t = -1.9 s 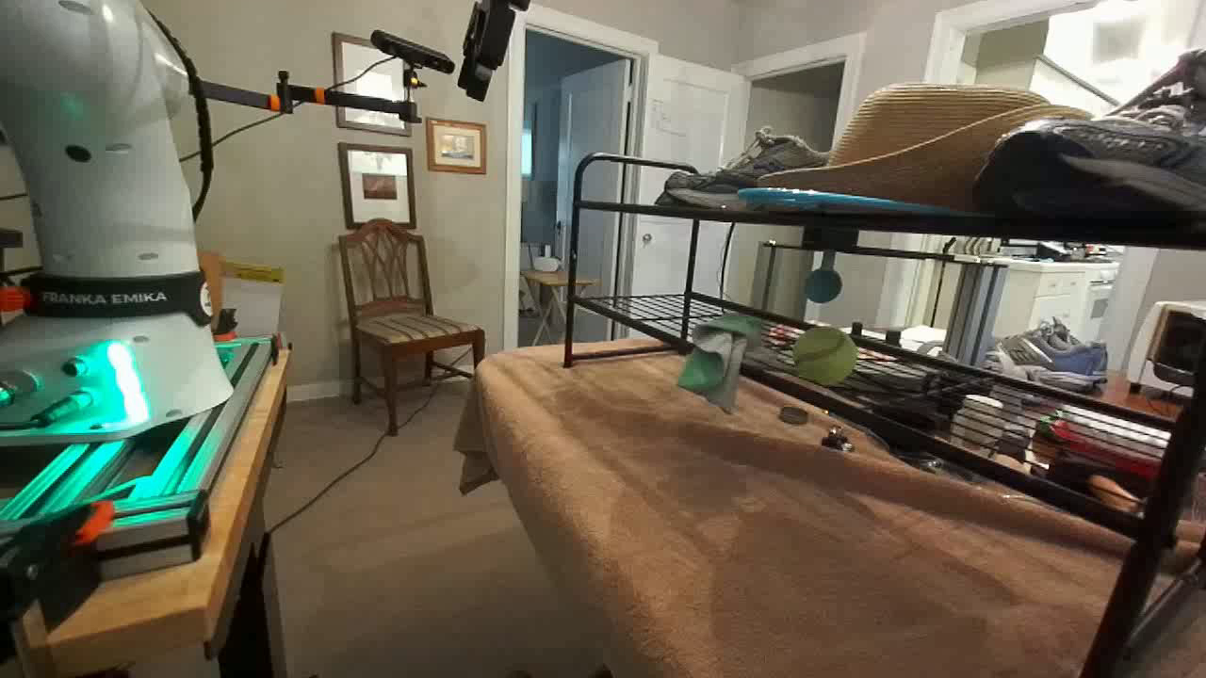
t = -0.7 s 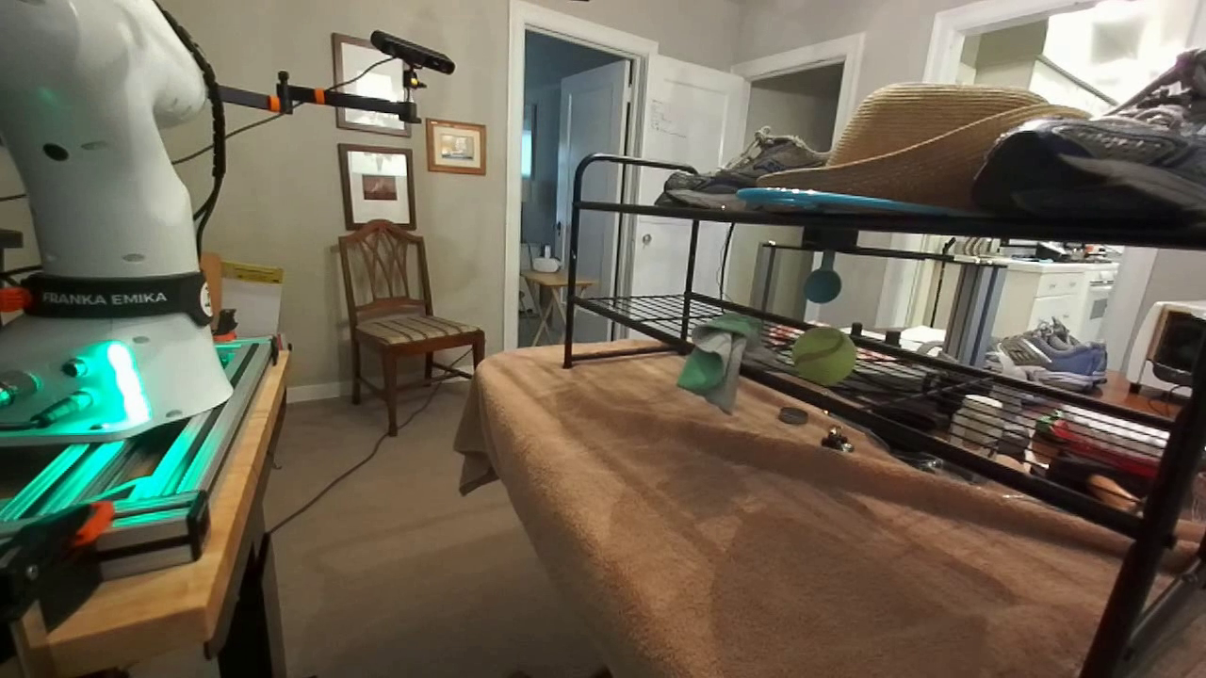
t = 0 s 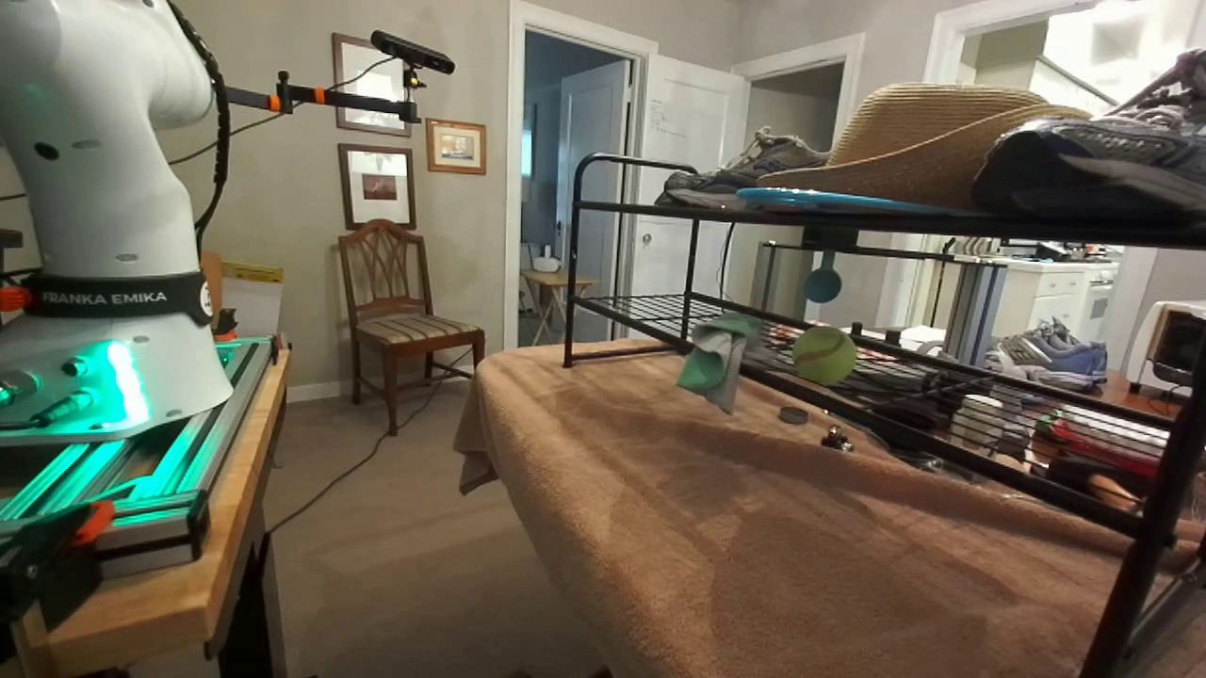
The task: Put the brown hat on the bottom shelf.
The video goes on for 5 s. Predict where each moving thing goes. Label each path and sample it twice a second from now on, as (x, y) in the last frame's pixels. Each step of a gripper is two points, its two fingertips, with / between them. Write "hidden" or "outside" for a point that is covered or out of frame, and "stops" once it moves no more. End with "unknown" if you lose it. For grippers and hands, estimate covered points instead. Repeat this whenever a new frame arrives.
brown straw hat: (935, 154) (935, 154) (935, 154) (935, 154) (935, 154) (935, 154) (935, 154) (935, 140) (887, 70) (721, 37) (627, 84)
gripper: outside (799, 5)/outside (821, 18)/outside (862, 67)/(900, 20) (891, 98)/(923, 60) (914, 108)/(927, 93) (908, 120)/(929, 96) (916, 113)/(919, 109) outside outside outside

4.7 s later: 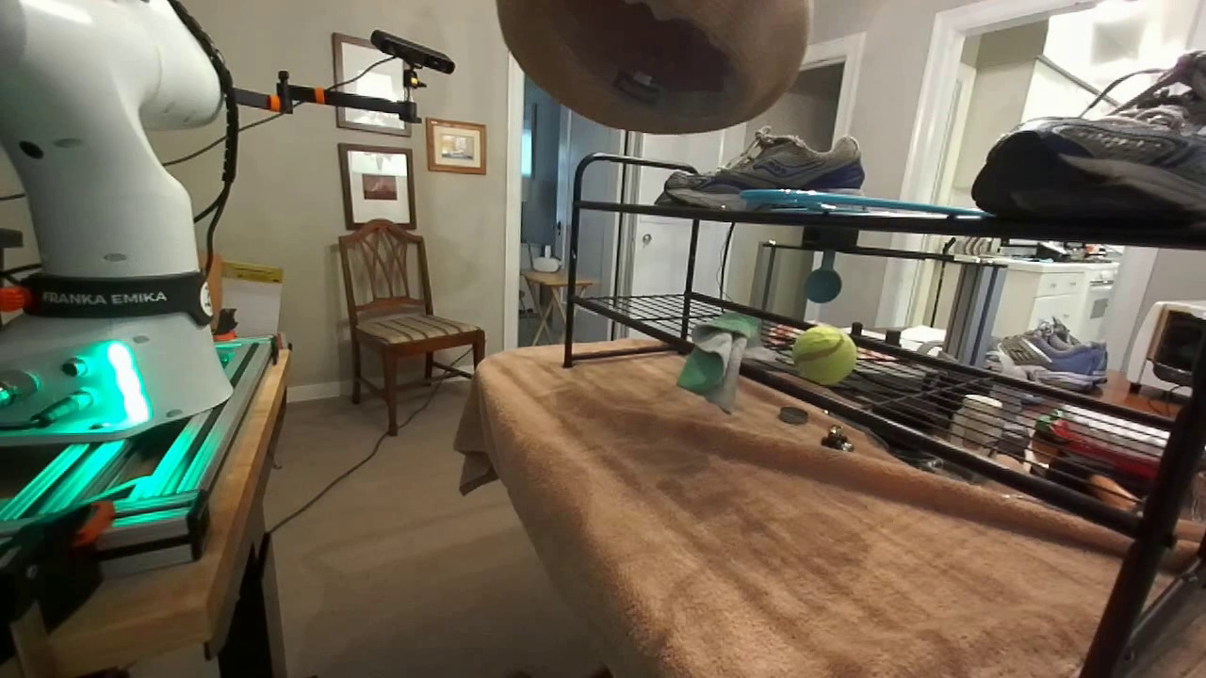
brown straw hat: (654, 34) (614, 109) (573, 185) (560, 239) (598, 246) (619, 248) (640, 263) (656, 280) stops
gripper: outside outside (545, 126)/(547, 123) (584, 214)/(585, 210) (611, 207)/(612, 203) (628, 212)/(629, 207) (645, 228)/(646, 224) (659, 255)/(660, 251) (658, 259)/(660, 255) stops

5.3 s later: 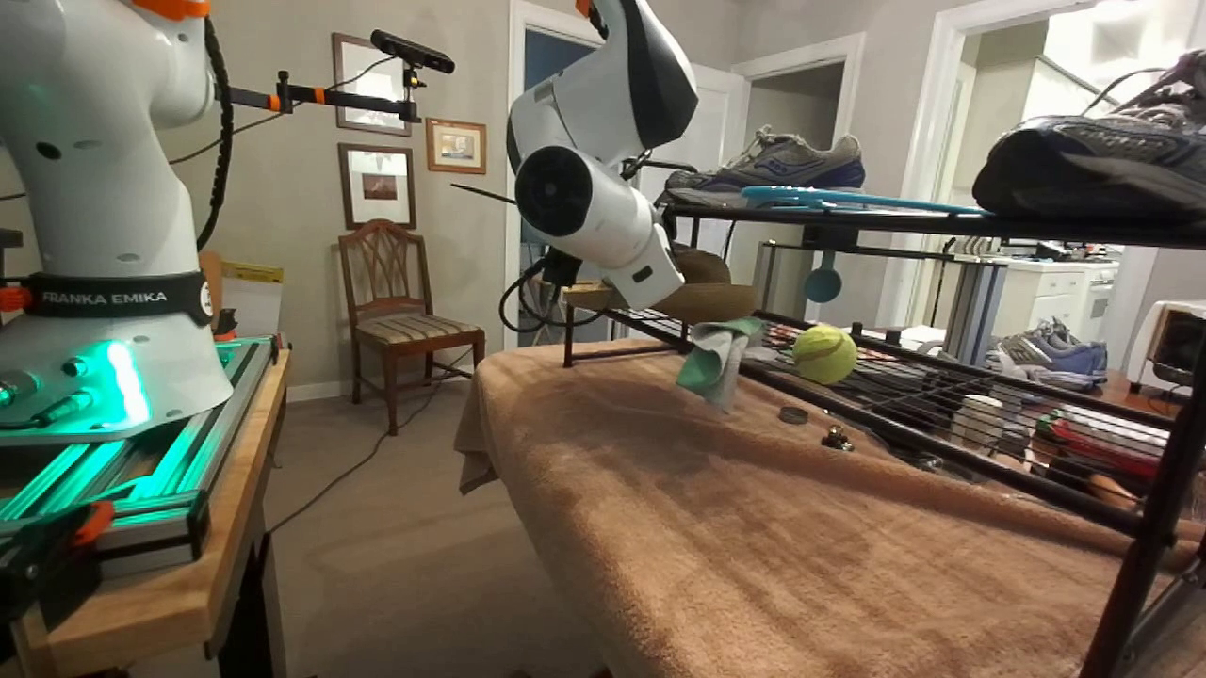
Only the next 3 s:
gripper: (665, 267)/(667, 259) (637, 278)/(646, 237) (624, 280)/(636, 221) (605, 286)/(618, 226) (582, 270)/(586, 213) (585, 207)/(580, 165) (577, 147)/(565, 126)

